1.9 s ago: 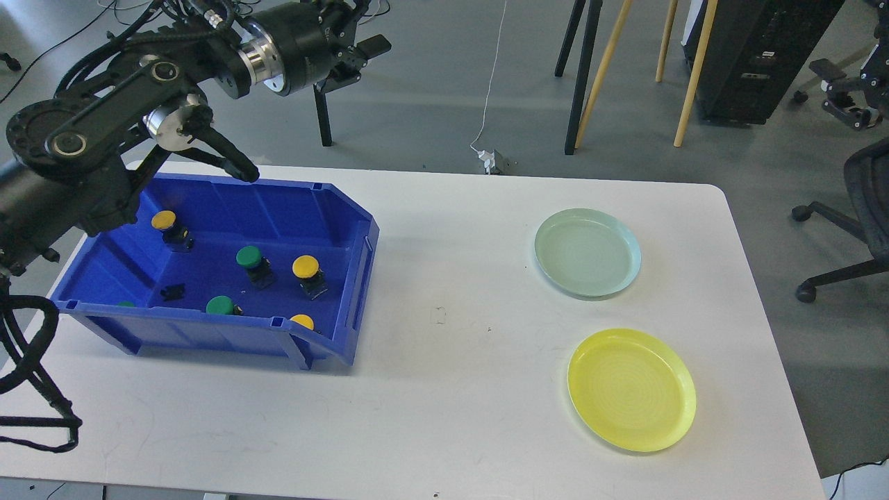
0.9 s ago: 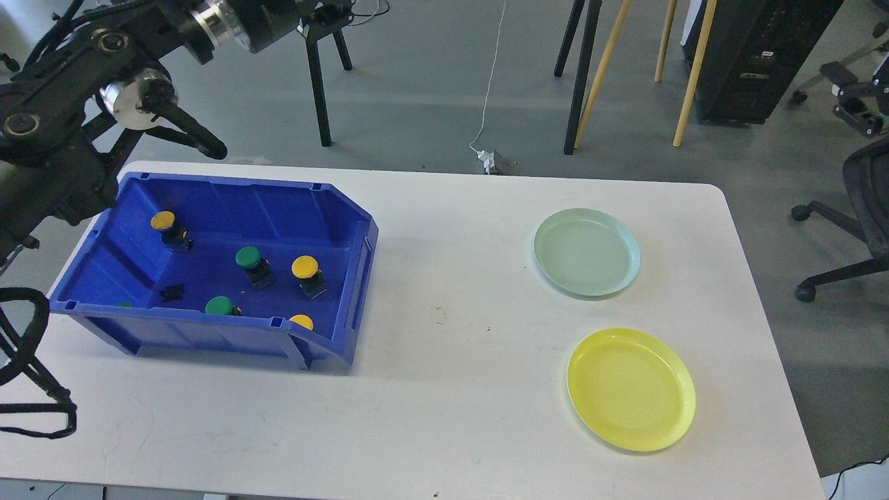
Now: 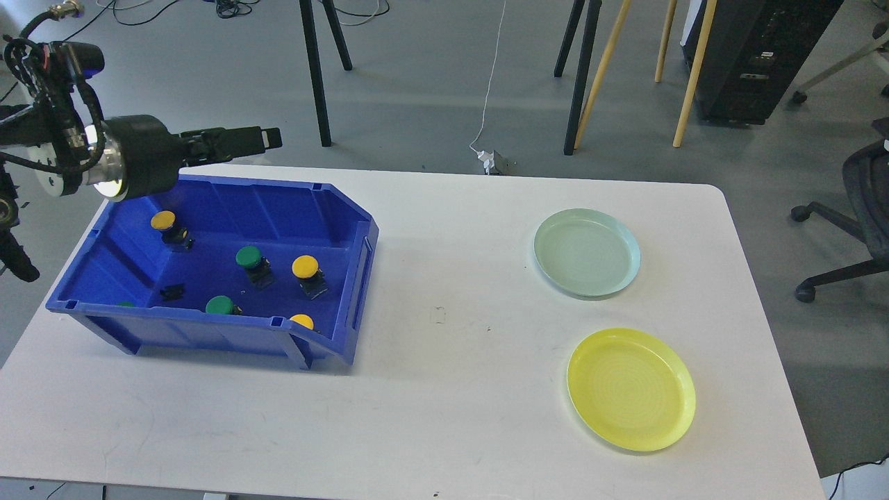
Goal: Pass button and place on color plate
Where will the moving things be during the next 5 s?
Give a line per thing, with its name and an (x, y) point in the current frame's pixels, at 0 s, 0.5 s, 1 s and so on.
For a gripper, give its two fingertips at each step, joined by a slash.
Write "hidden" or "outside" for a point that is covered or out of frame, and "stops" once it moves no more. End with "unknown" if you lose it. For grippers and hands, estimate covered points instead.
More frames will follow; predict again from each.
green push button: (254, 265) (254, 265) (254, 265) (254, 265) (254, 264) (254, 261) (246, 249) (217, 168) hidden (443, 12) (482, 18)
robot's left gripper: (261, 149)/(210, 153) (262, 226)/(209, 208) (271, 251)/(224, 238) (257, 254)/(214, 244) (259, 257)/(217, 248) (247, 258)/(227, 253) (239, 242)/(222, 238) (194, 158)/(176, 158) outside (424, 5)/(414, 29) (461, 8)/(451, 33)
robot's right gripper: outside/(885, 115) outside/(883, 107) outside/(881, 110) outside/(879, 115) outside/(877, 115) outside/(871, 119) outside/(865, 111) (847, 32)/(810, 94) outside/(713, 42) outside/(572, 53) (543, 14)/(545, 62)

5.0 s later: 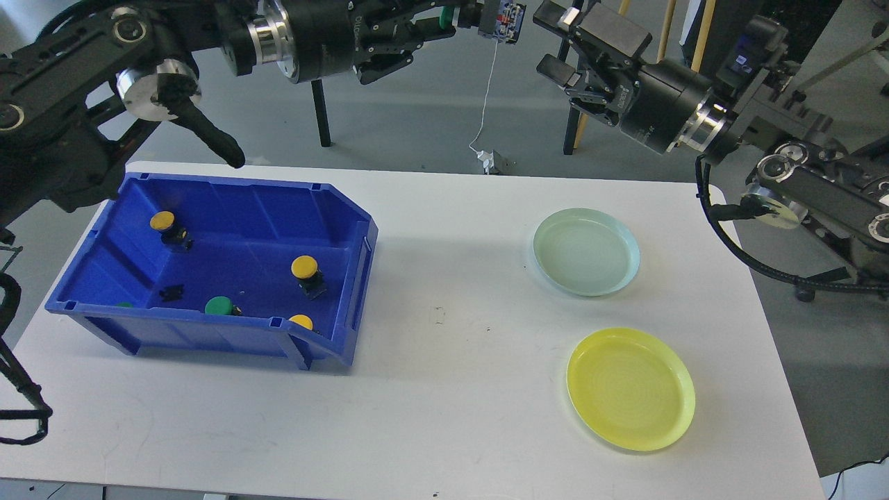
green push button: (483, 18) (483, 19) (494, 29) (503, 24) (503, 19) (499, 17) (499, 15) (510, 13) (589, 49) (641, 144) (633, 225)
robot's left gripper: (462, 8)/(451, 33) (463, 10)/(453, 34) (471, 28)/(459, 51) (488, 24)/(475, 47) (480, 17)/(467, 41) (477, 12)/(464, 36) (477, 5)/(459, 39) outside/(438, 49) outside/(369, 50) outside outside
robot's right gripper: (543, 14)/(544, 62) (514, 25)/(521, 60) (513, 30)/(522, 56) (507, 26)/(514, 46) (510, 19)/(516, 36) (510, 19)/(515, 34) (512, 18)/(517, 32) (513, 17)/(518, 30) (588, 23)/(592, 35) (659, 173)/(665, 183) (624, 237)/(637, 252)

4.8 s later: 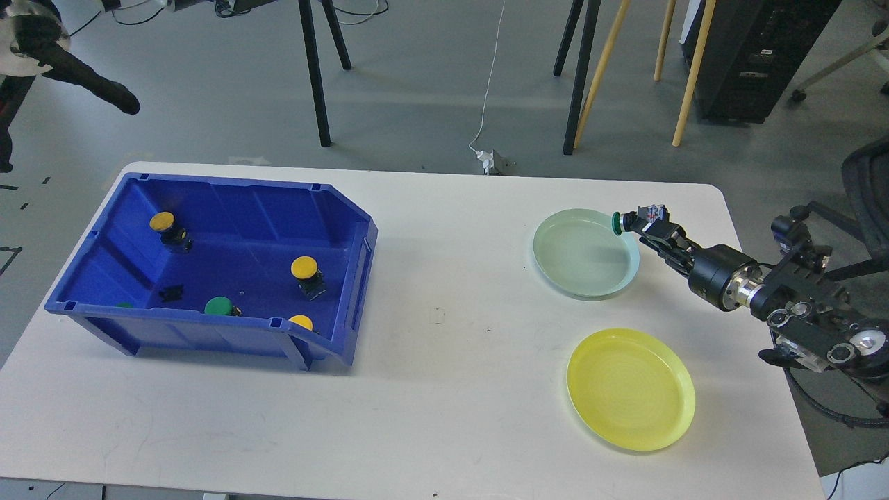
green push button: (640, 219) (621, 236) (612, 244) stops
yellow push button: (310, 275) (310, 275) (310, 275) (310, 275) (310, 275) (310, 275) (310, 275) (309, 272) (295, 245) (289, 158) (400, 34)
robot's left gripper: outside outside (243, 6)/(212, 53) (291, 137)/(235, 127) (317, 265)/(268, 250) (327, 284)/(281, 274) (322, 275)/(277, 267) (311, 271)/(293, 267) (289, 237)/(274, 234) (278, 136)/(265, 144) outside/(385, 20)
robot's right gripper: (636, 225)/(644, 236) (620, 237)/(636, 256) (676, 171)/(683, 201) (762, 102)/(753, 143) (771, 95)/(761, 137) (768, 95)/(759, 137) (763, 97)/(754, 139) (762, 90)/(752, 132) (763, 87)/(753, 129) (735, 77)/(725, 120) outside/(650, 42)

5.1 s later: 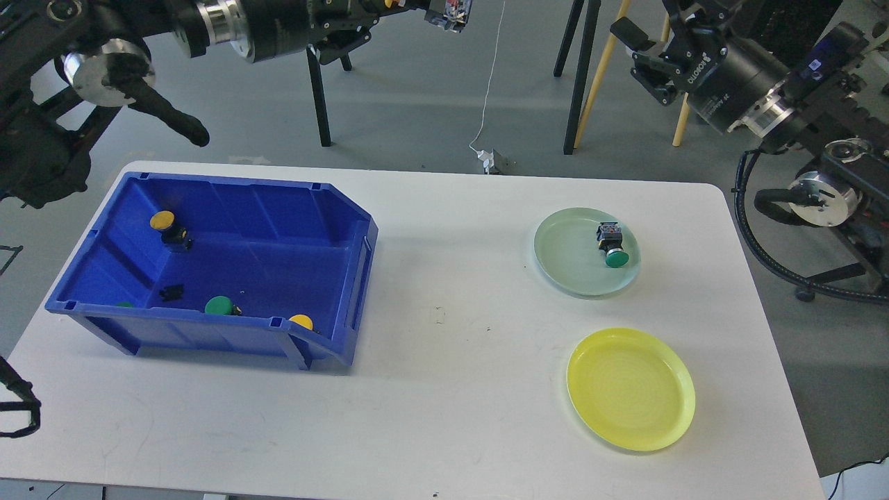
yellow push button: (431, 6) hidden hidden hidden hidden hidden (646, 53) (646, 251) (620, 345) (616, 349) (620, 353)
robot's left gripper: outside/(407, 4) outside outside outside outside outside outside/(366, 15) outside outside outside outside
robot's right gripper: outside/(622, 21) outside outside outside outside outside (647, 9)/(644, 18) (662, 275)/(664, 282) (629, 329)/(638, 353) (642, 292)/(653, 331) (739, 82)/(722, 137)

